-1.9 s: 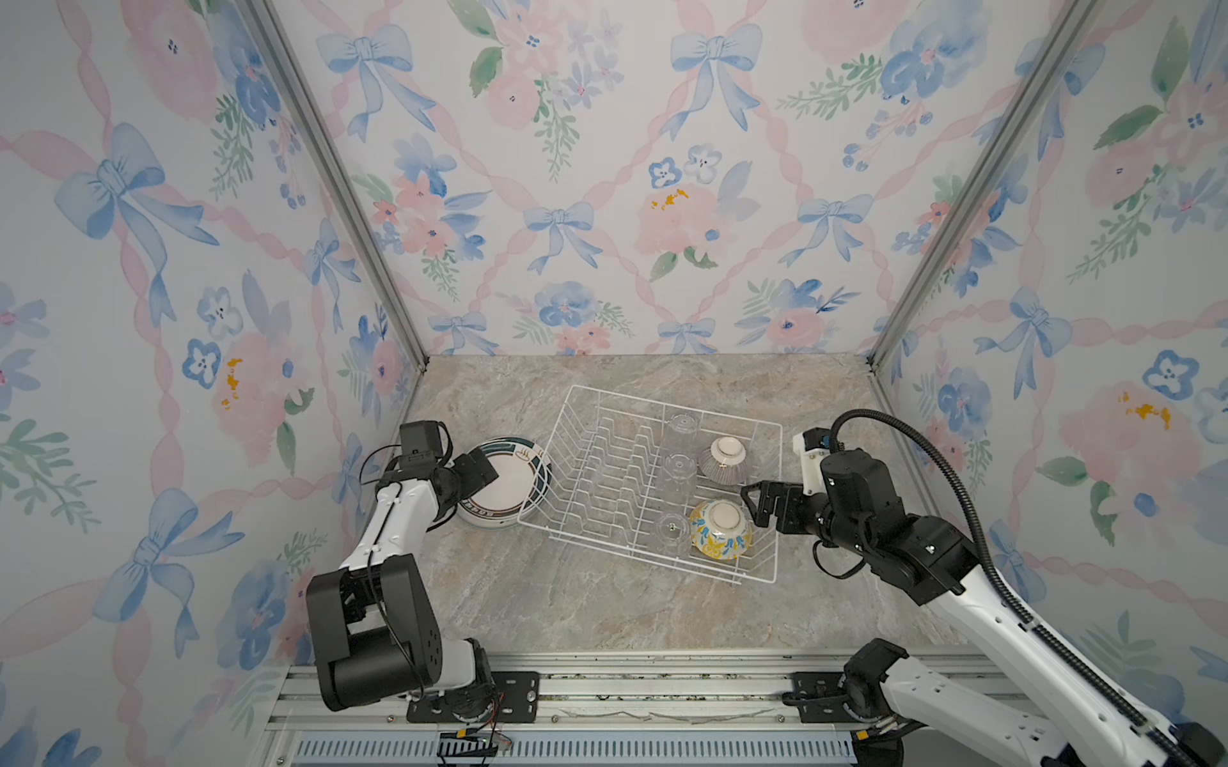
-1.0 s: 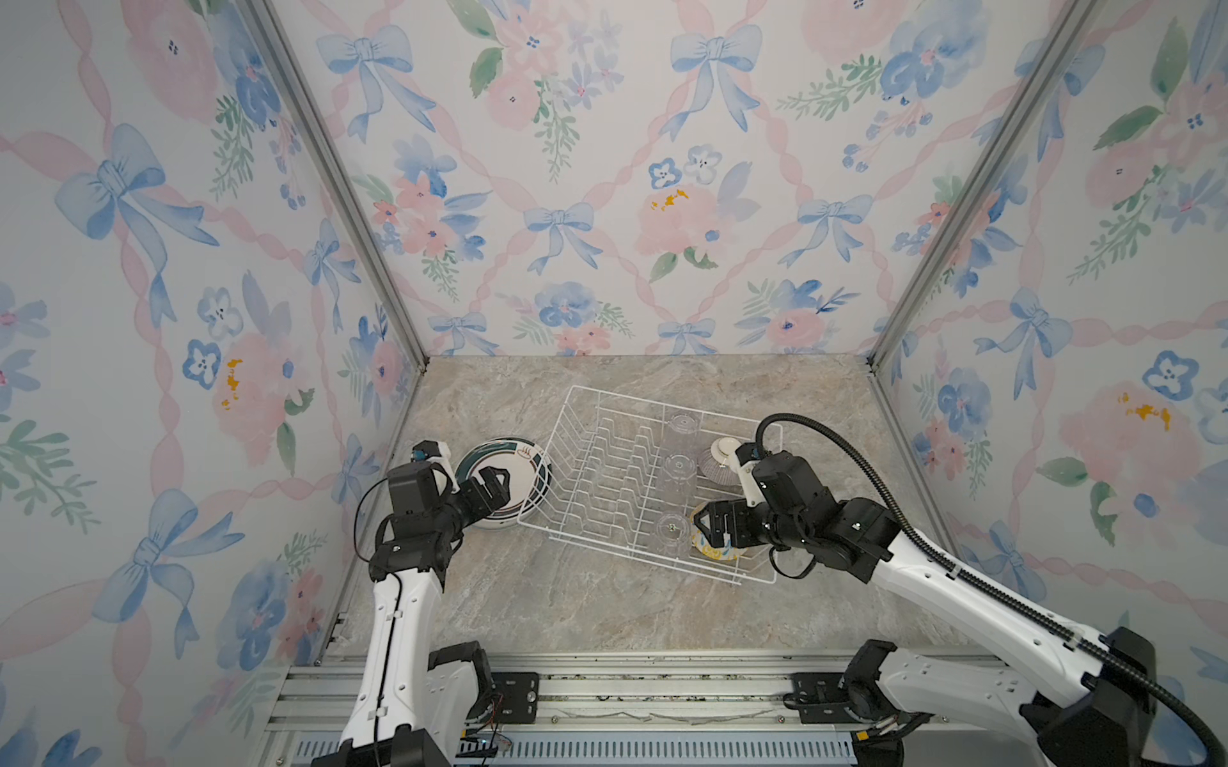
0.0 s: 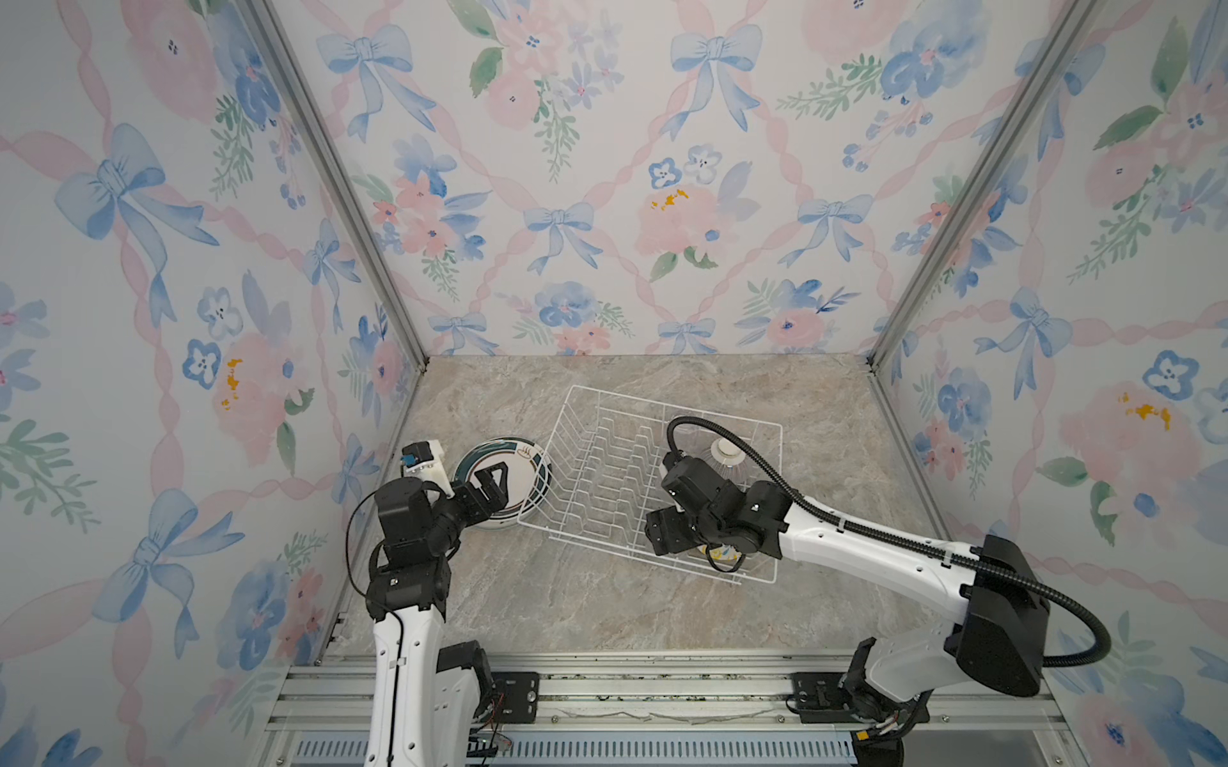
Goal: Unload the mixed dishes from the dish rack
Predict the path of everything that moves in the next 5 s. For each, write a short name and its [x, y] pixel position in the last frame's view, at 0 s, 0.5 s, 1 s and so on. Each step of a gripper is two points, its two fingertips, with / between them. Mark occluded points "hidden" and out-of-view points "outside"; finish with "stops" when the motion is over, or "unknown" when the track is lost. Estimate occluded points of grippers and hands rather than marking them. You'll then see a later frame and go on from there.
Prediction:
clear glass cup: hidden hidden hidden hidden hidden hidden [662, 487] [662, 476] [664, 458] [665, 441] [661, 431]
robot's left gripper: [463, 483]/[504, 466] [461, 483]/[502, 466] [459, 484]/[499, 466] [458, 485]/[498, 466] [457, 486]/[498, 467] [457, 486]/[497, 467] [459, 487]/[498, 467] [470, 481]/[508, 465] [523, 465]/[558, 456] [564, 462]/[597, 454] [600, 447]/[621, 442]
robot's right gripper: [646, 532]/[687, 520] [647, 539]/[687, 525] [647, 537]/[682, 525] [644, 532]/[678, 521] [645, 525]/[678, 516] [651, 512]/[685, 505] [657, 493]/[691, 490] [659, 471]/[690, 473] [664, 454]/[694, 460] [670, 438]/[698, 448] [666, 427]/[690, 439]

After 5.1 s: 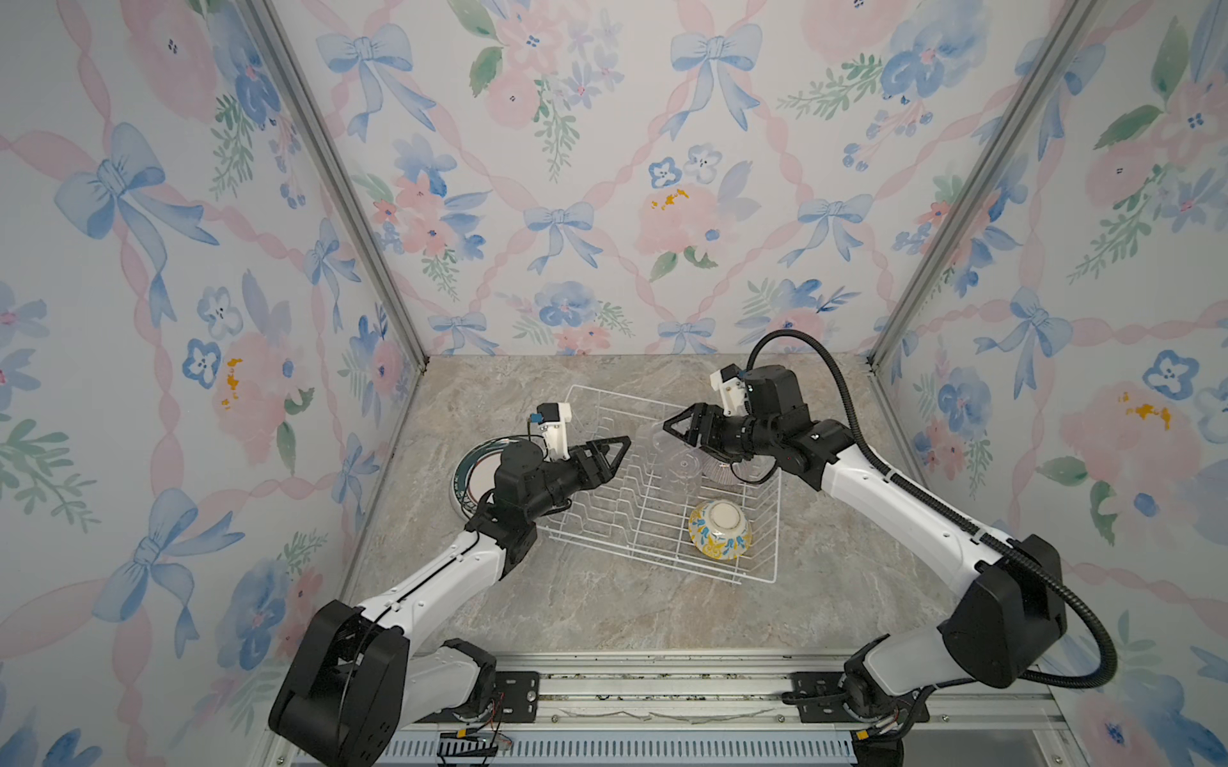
clear glass cup: [660, 430] [660, 424] [662, 420] [664, 417] [662, 422] [630, 425] [549, 399] [497, 393] hidden hidden hidden
robot's left gripper: [609, 447]/[629, 442] [651, 447]/[666, 446] [667, 440]/[676, 441] [674, 439]/[675, 439] [663, 444]/[665, 443] [640, 444]/[642, 443] [549, 416]/[551, 415] [479, 400]/[481, 399] [449, 422]/[452, 421] [452, 440]/[454, 440] [442, 449]/[473, 437]
robot's right gripper: [666, 425]/[690, 438] [669, 419]/[689, 434] [667, 408]/[682, 426] [669, 405]/[682, 426] [681, 408]/[701, 435] [703, 423]/[731, 444] [735, 453]/[771, 466] [741, 477]/[780, 483] [740, 486]/[780, 490] stops

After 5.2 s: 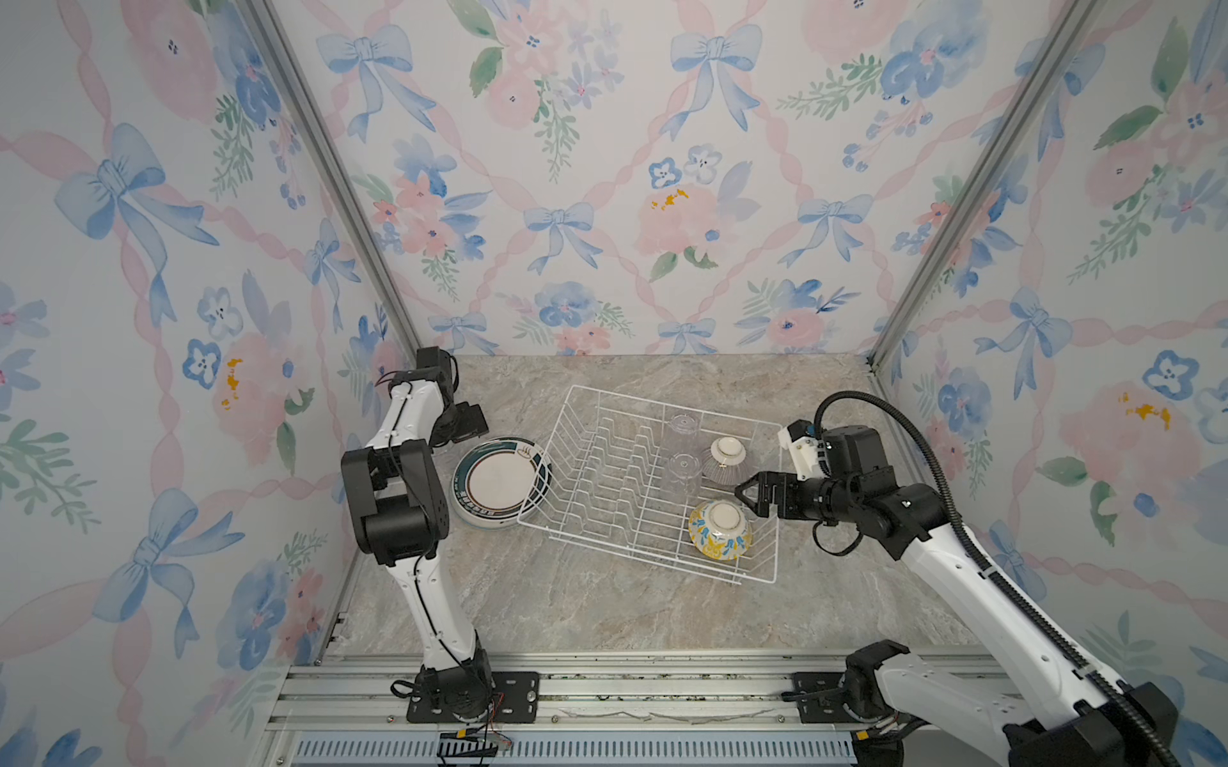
robot's left gripper: [435, 451]/[479, 434] [435, 424]/[485, 408] [467, 448]/[518, 437] [488, 468]/[536, 462] [510, 472]/[557, 470] [509, 474]/[557, 471] [501, 473]/[549, 468] [487, 473]/[534, 464] [483, 474]/[529, 463] [492, 470]/[537, 458] [524, 454]/[565, 444]
robot's right gripper: [737, 492]/[776, 495] [737, 488]/[776, 492] [695, 487]/[738, 487] [671, 472]/[717, 473] [652, 470]/[700, 468] [659, 473]/[699, 471] [660, 475]/[696, 473] [659, 473]/[692, 471] [658, 472]/[690, 471] [662, 463]/[694, 464] [664, 450]/[695, 454]

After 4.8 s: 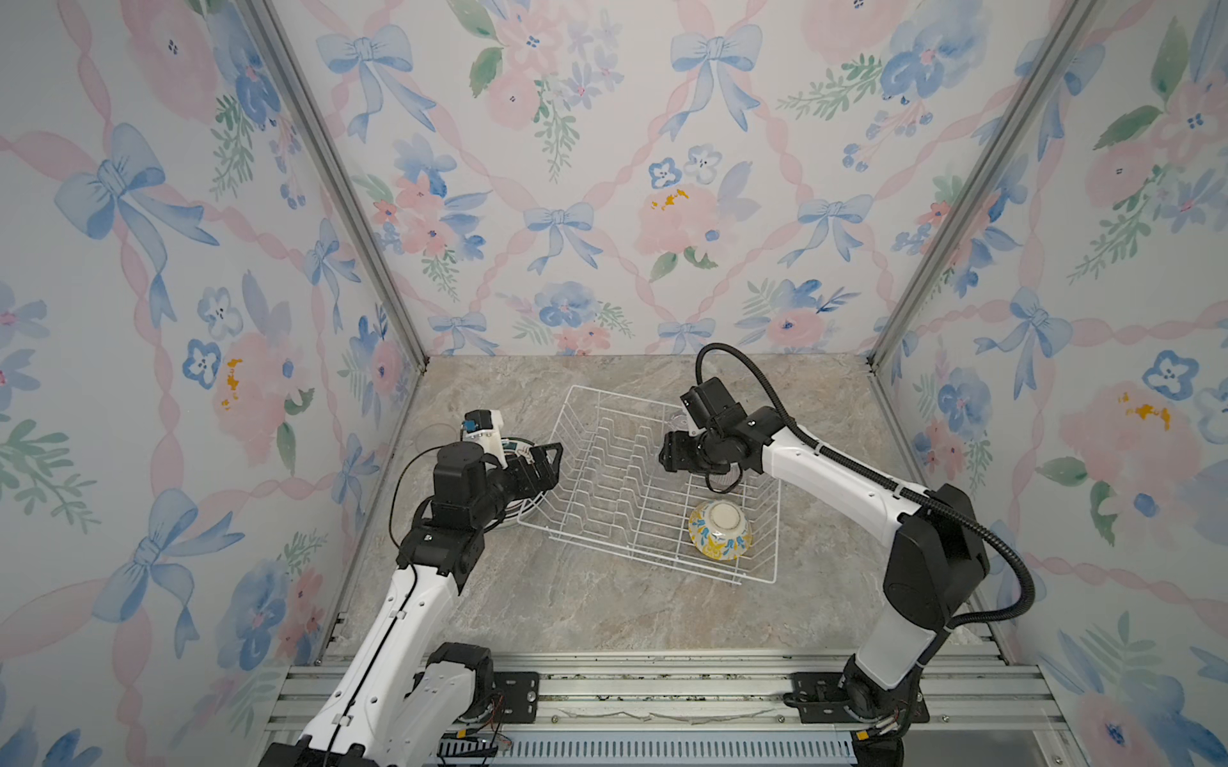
clear glass cup: [668, 460] [666, 451] [664, 441] [662, 432] [670, 427] [668, 426] [662, 419] [660, 415] [660, 414] [659, 413] [635, 413]
robot's left gripper: [518, 457]/[559, 447] [534, 445]/[573, 435] [579, 449]/[615, 444] [619, 440]/[651, 442] [640, 429]/[668, 434] [657, 431]/[678, 435] [662, 426]/[676, 428] [668, 430]/[673, 431] [670, 431]/[672, 432] [670, 432]/[672, 432] [652, 424]/[653, 424]
robot's right gripper: [662, 457]/[694, 459] [670, 440]/[699, 447] [666, 430]/[691, 442] [661, 420]/[682, 435] [674, 420]/[693, 436] [676, 421]/[694, 437] [669, 408]/[682, 427] [666, 402]/[676, 423] [666, 401]/[676, 423] [666, 402]/[678, 423] [667, 411]/[690, 436]

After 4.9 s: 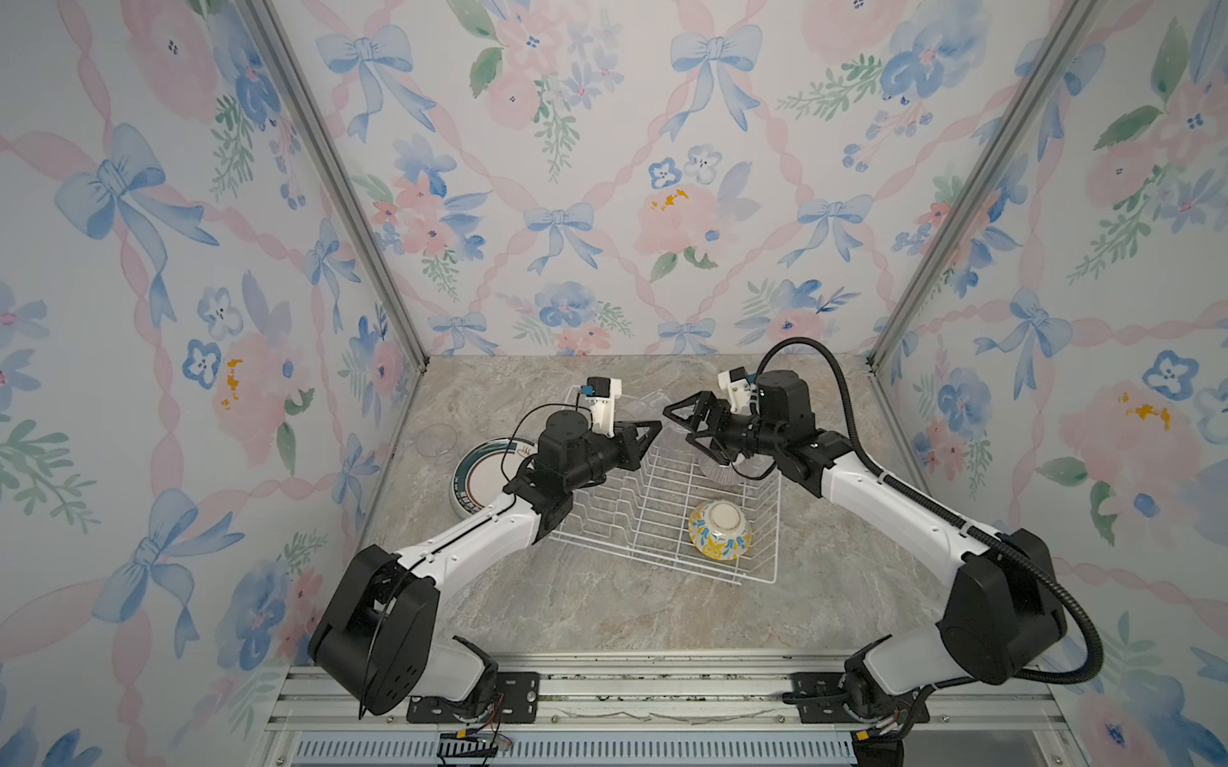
clear glass cup: [652, 408] [566, 429] hidden hidden hidden hidden hidden [422, 493] hidden hidden hidden
robot's left gripper: [657, 425]/[659, 425] [593, 427]/[595, 427] [462, 457]/[465, 456] [454, 478]/[456, 477] [441, 487]/[443, 486] [445, 485]/[447, 484] [446, 484]/[448, 483] [434, 490]/[463, 475] [426, 467]/[473, 443] [489, 469]/[530, 449] [504, 463]/[541, 444]
robot's right gripper: [664, 411]/[686, 437] [691, 418]/[721, 437] [714, 424]/[748, 440] [735, 432]/[770, 445] [743, 446]/[780, 458] [747, 448]/[785, 461] [753, 456]/[791, 468] [756, 459]/[795, 472] [757, 461]/[797, 476] [730, 454]/[769, 471] [694, 441]/[735, 455]

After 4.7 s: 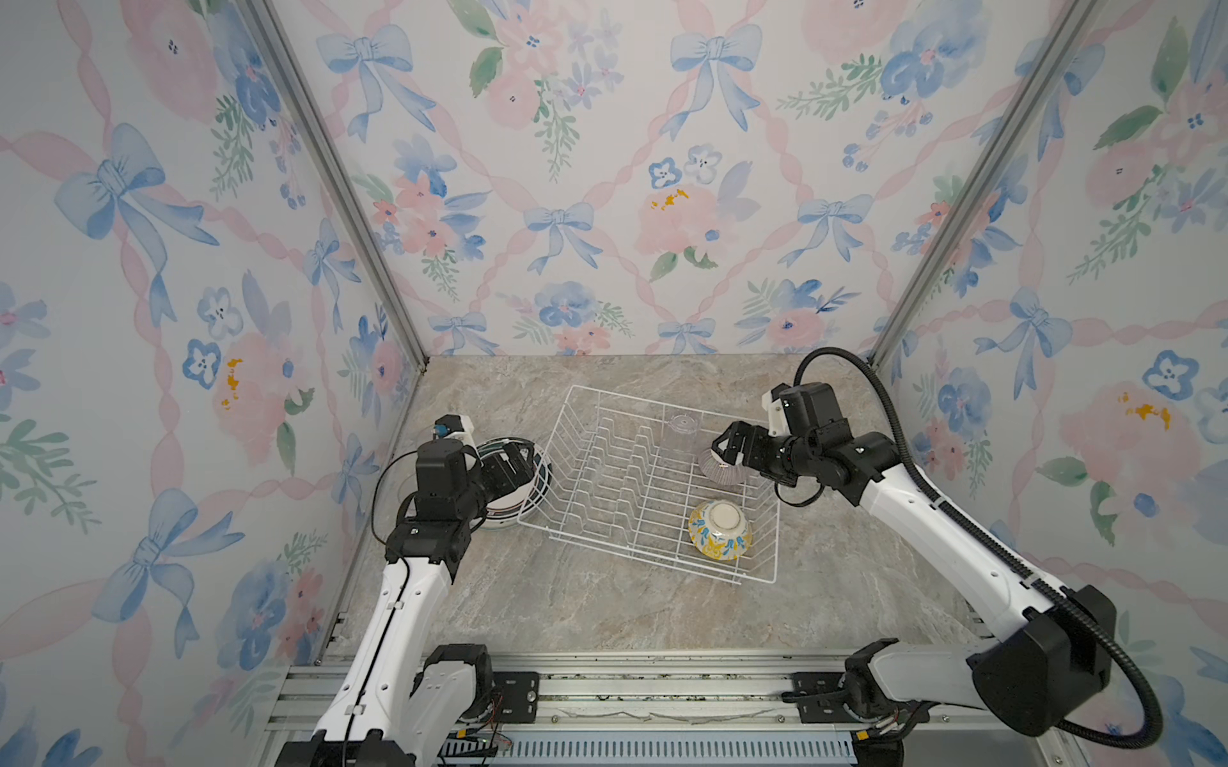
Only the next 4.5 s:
robot's left gripper: [491, 467]/[531, 447] [514, 464]/[551, 447] [522, 464]/[559, 449] [523, 466]/[559, 450] [523, 472]/[560, 455] [519, 473]/[556, 455] [525, 477]/[561, 460] [548, 474]/[584, 461] [587, 463]/[624, 453] [652, 431]/[680, 427]
robot's right gripper: [713, 446]/[754, 462] [683, 435]/[725, 449] [665, 428]/[707, 436] [662, 423]/[700, 430] [663, 424]/[698, 430] [666, 425]/[696, 430] [675, 430]/[705, 435] [688, 425]/[719, 434] [702, 419]/[730, 433] [706, 410]/[727, 428]

